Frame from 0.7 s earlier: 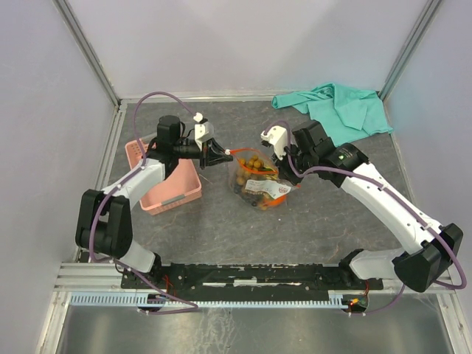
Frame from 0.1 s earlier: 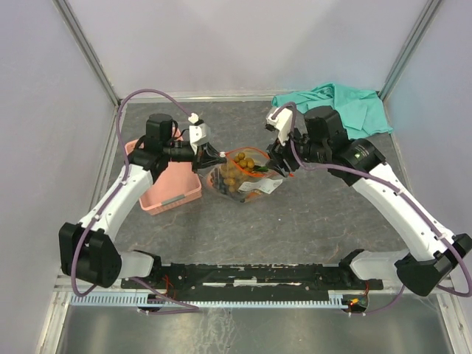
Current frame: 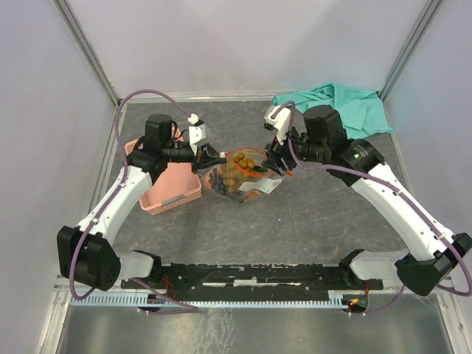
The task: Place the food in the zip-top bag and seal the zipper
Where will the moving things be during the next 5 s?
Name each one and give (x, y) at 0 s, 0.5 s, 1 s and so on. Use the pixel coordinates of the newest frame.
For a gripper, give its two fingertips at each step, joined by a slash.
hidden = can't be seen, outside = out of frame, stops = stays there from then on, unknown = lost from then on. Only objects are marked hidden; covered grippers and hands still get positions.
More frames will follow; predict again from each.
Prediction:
clear zip-top bag of fruit with orange zipper: (243, 176) (243, 180) (243, 184) (243, 186) (243, 186) (250, 187) (261, 188) (285, 198) (282, 201) stops
robot's left gripper: (227, 161)/(227, 161) (226, 161)/(226, 161) (226, 165)/(226, 165) (226, 168)/(226, 168) (227, 168)/(227, 168) (227, 164)/(227, 164) (223, 163)/(223, 163) (218, 162)/(219, 164) (244, 162)/(246, 178) (259, 171)/(258, 186) (263, 177)/(262, 186)
robot's right gripper: (261, 164)/(269, 149) (223, 167)/(226, 153) (220, 164)/(221, 155) (221, 163)/(221, 160) (223, 163)/(223, 163) (237, 162)/(237, 162) (258, 168)/(258, 168) (275, 180)/(275, 180) (272, 182)/(272, 182) stops

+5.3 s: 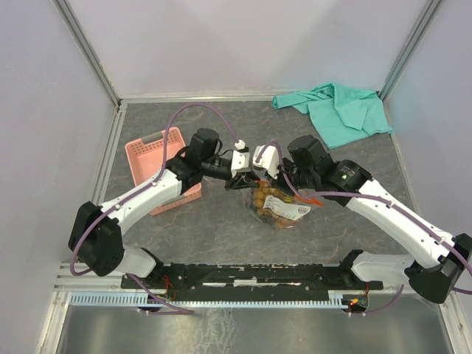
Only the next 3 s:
clear zip-top bag of fruit with orange zipper: (280, 203) (277, 201) (269, 195) (266, 185) (263, 182) (254, 199) (252, 221)
robot's left gripper: (260, 181)/(259, 185) (256, 183)/(256, 183) (246, 174)/(246, 174) (241, 165)/(241, 165) (236, 165)/(239, 173) (197, 150)/(217, 162) (144, 173)/(169, 168)
robot's right gripper: (271, 183)/(271, 183) (270, 183)/(270, 183) (294, 181)/(294, 181) (307, 169)/(307, 169) (299, 173)/(302, 169) (306, 176)/(329, 160) (345, 176)/(376, 177)

